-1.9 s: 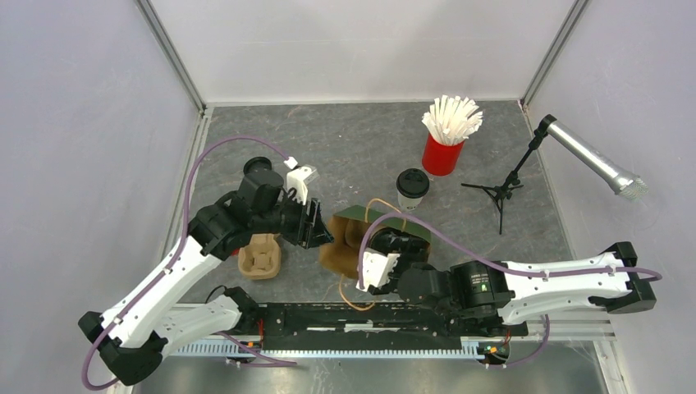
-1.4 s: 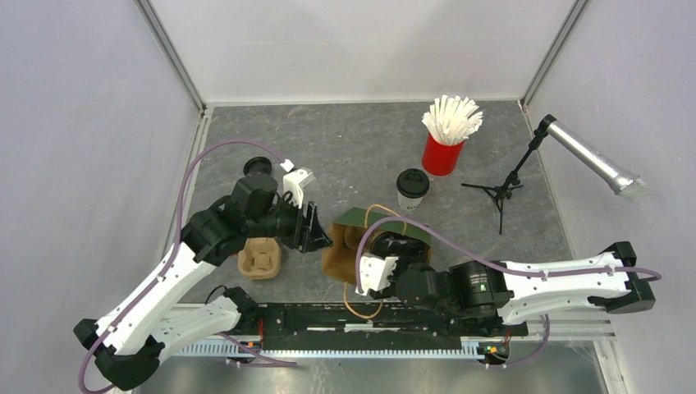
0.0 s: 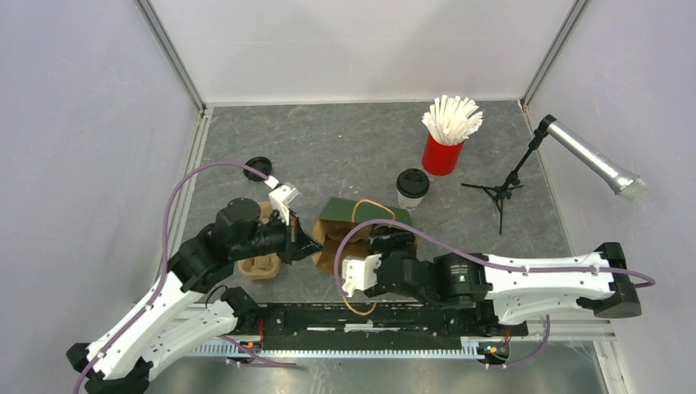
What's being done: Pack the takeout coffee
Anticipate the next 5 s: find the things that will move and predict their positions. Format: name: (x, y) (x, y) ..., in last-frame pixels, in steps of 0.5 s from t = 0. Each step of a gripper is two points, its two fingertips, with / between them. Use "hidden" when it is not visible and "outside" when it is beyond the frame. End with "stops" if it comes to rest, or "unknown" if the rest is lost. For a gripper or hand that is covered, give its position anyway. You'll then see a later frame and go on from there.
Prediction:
robot's left gripper: (323, 246)/(323, 246) (320, 251)/(320, 251) (320, 256)/(320, 256) stops
robot's right gripper: (381, 262)/(383, 232) (356, 253)/(355, 224) (355, 258)/(348, 231) (351, 253)/(343, 226) (350, 253)/(342, 226) (350, 253)/(342, 227) (350, 253)/(342, 227) (349, 250)/(342, 224) stops

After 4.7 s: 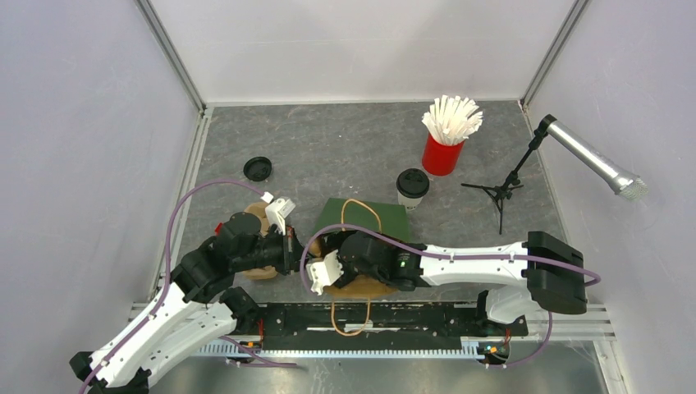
robot's right gripper: (345, 250)/(338, 223) (345, 251)/(338, 220) (347, 255)/(339, 224) (346, 254)/(339, 227) (345, 253)/(339, 231) (339, 250)/(336, 235) (340, 242)/(339, 233) (339, 239)/(338, 230) (336, 237)/(336, 229) (336, 237)/(335, 226) (340, 247)/(339, 233)

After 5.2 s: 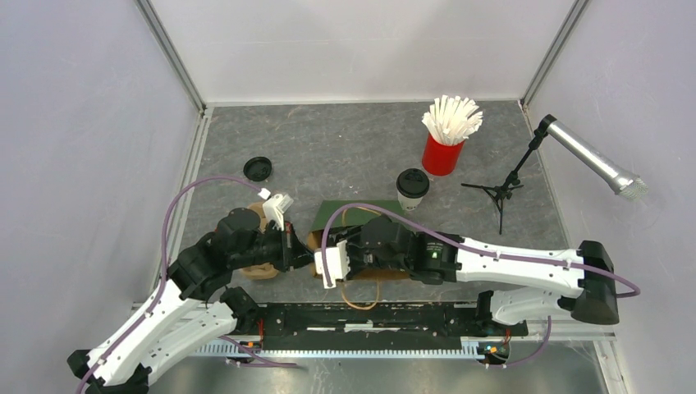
robot's right gripper: (332, 254)/(330, 236) (321, 243)/(322, 214) (344, 167)/(367, 136) (385, 164)/(415, 146) (400, 180)/(428, 165) (401, 181)/(429, 168) (401, 185)/(428, 171) stops

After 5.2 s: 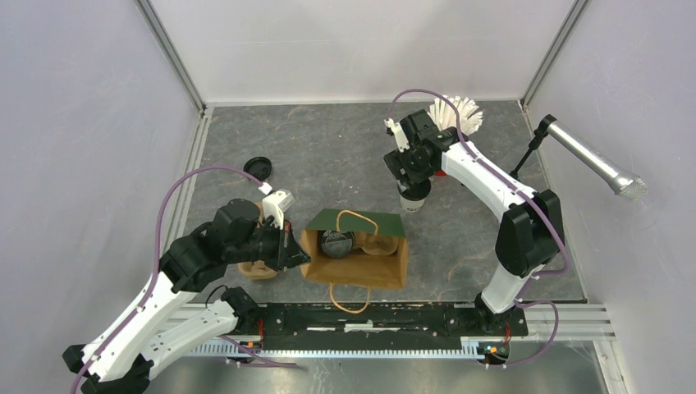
white coffee cup with black lid: (413, 192) (425, 171) (400, 148) (383, 184) (375, 218) (375, 240) (367, 242) hidden hidden (361, 239) (362, 242)
robot's left gripper: (310, 258)/(310, 258) (309, 256)/(309, 256) (315, 247)/(315, 247) (318, 242)/(318, 242) (317, 242)/(317, 242) (319, 243)/(319, 243) (322, 249)/(322, 249) (320, 248)/(320, 249) (311, 244)/(321, 248) (309, 240)/(320, 244) (319, 248)/(319, 248)
robot's right gripper: (403, 187)/(425, 174) (414, 170)/(439, 156) (407, 153)/(432, 131) (408, 197)/(419, 165) (396, 228)/(401, 197) (387, 251)/(392, 217) (361, 261)/(364, 226) (362, 257)/(363, 222) (361, 256)/(362, 221) (360, 266)/(359, 231) (364, 268)/(363, 234)

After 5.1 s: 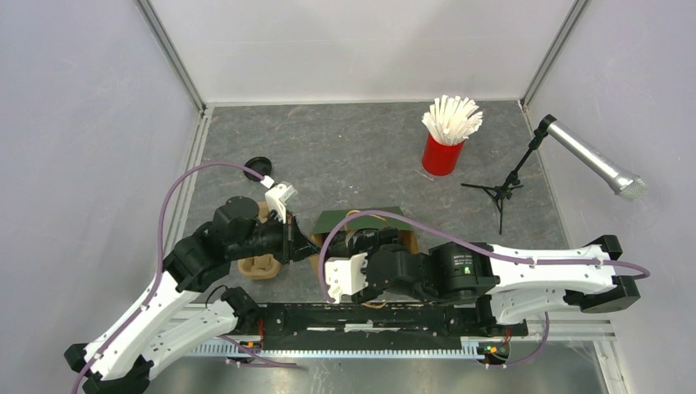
robot's left gripper: (320, 249)/(320, 249) (325, 249)/(325, 249) (329, 256)/(329, 256) stops
robot's right gripper: (366, 267)/(365, 233) (378, 263)/(373, 231) (386, 266)/(377, 238) (389, 257)/(382, 230) (387, 261)/(381, 234) (389, 260)/(383, 233) stops

